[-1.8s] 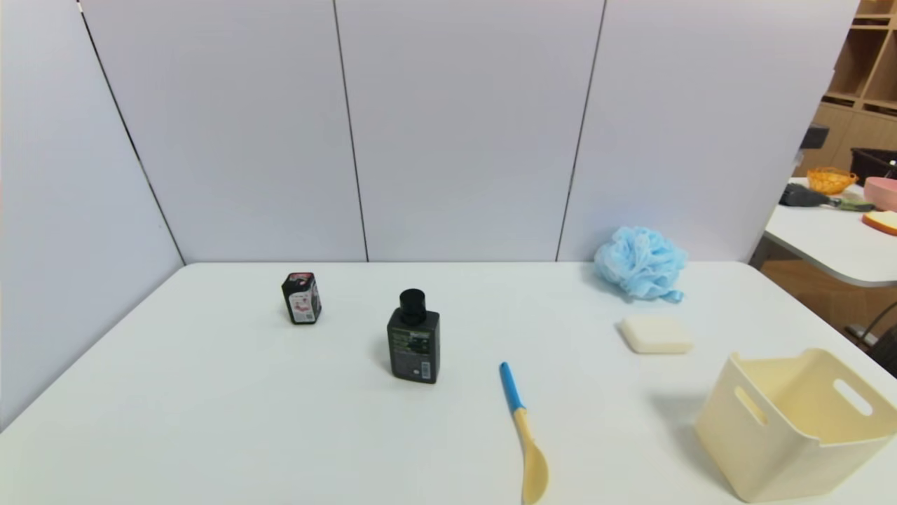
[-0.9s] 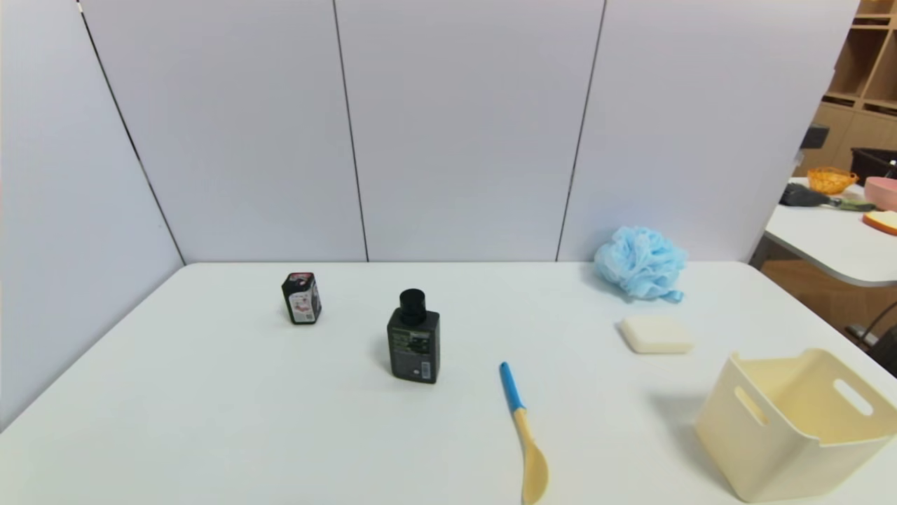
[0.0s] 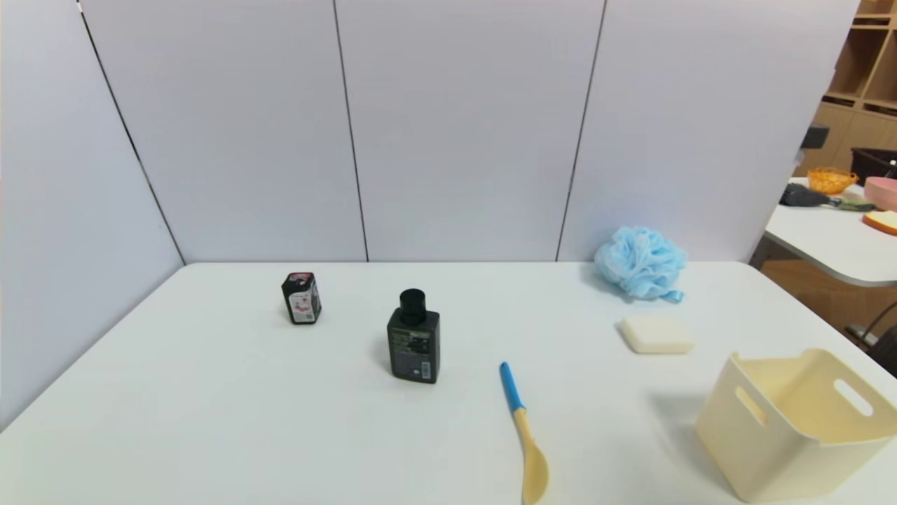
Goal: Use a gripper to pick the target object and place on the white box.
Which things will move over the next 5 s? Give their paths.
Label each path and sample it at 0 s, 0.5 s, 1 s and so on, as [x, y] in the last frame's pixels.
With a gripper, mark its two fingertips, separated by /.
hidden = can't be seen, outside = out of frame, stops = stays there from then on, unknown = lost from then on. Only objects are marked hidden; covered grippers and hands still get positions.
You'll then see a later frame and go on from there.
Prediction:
black robot gripper: outside outside [828, 111]/[896, 107] [778, 137]/[848, 132] [727, 163]/[800, 157] [690, 190]/[760, 184] [656, 216]/[722, 212] [623, 241]/[686, 238] [618, 237]/[676, 236] [613, 246]/[670, 245] [611, 252]/[666, 252]

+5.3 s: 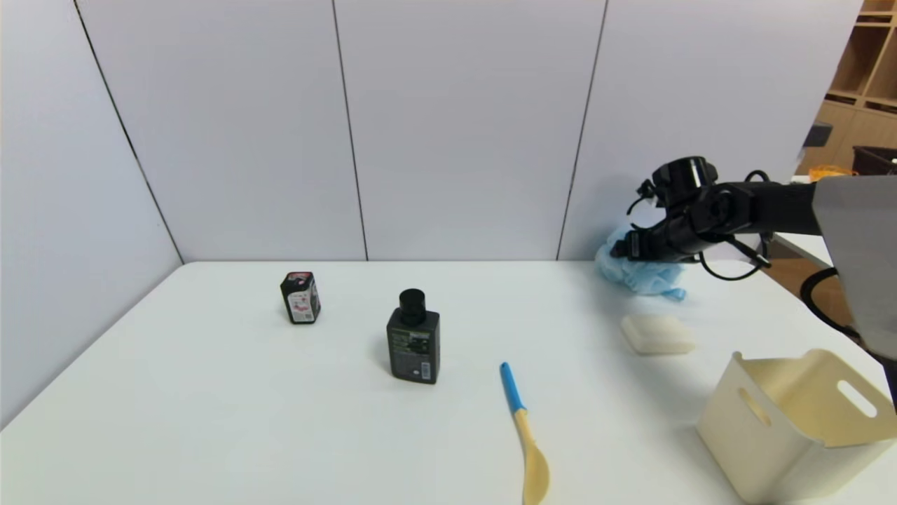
blue mesh bath pouf: [639, 262] [638, 262] [636, 262] [637, 260] [636, 253] [641, 222] [685, 181] [778, 138] [871, 96] hidden [893, 268]
black robot gripper: [610, 254]/[664, 254] [608, 261]/[663, 261] [605, 265]/[659, 265] [622, 263]/[642, 263] [627, 256]/[636, 256] [636, 228]/[645, 228] [656, 201]/[666, 201] outside outside outside outside

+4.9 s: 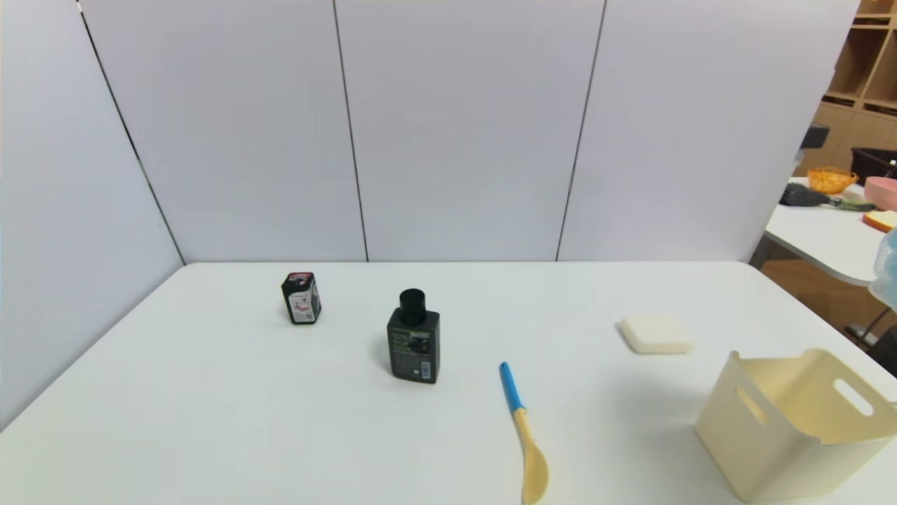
blue mesh bath pouf: [896, 264] [881, 280] [854, 327] [838, 345] [833, 351] [834, 368] [832, 376] [827, 379] stops
black robot gripper: outside outside [869, 351]/[886, 351] [852, 369]/[869, 369] [845, 375]/[862, 375] [845, 394]/[862, 394] [841, 404]/[858, 404] [835, 410]/[851, 410] [830, 412]/[862, 412] [828, 410]/[888, 410] [826, 390]/[896, 390]

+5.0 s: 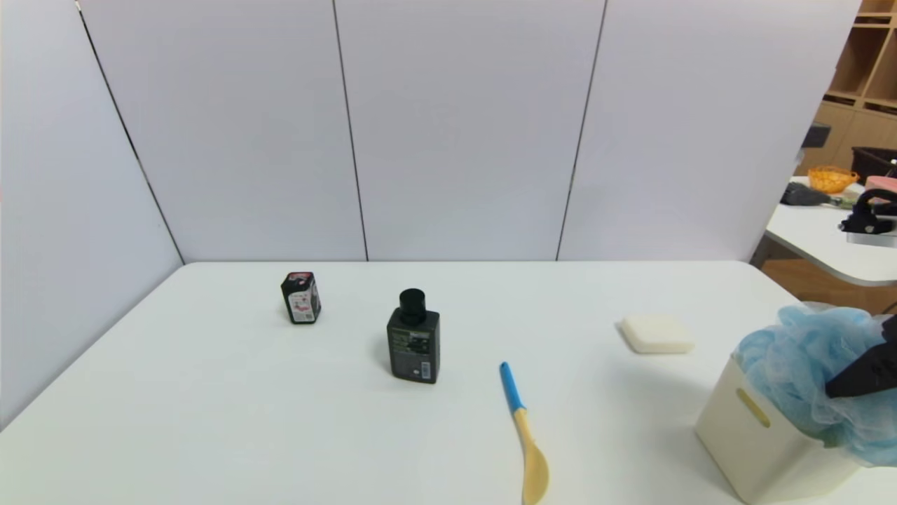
black robot gripper: [826, 390]/[896, 390] [830, 365]/[896, 365] [838, 321]/[896, 321] [866, 230]/[896, 230] outside outside outside outside outside outside outside

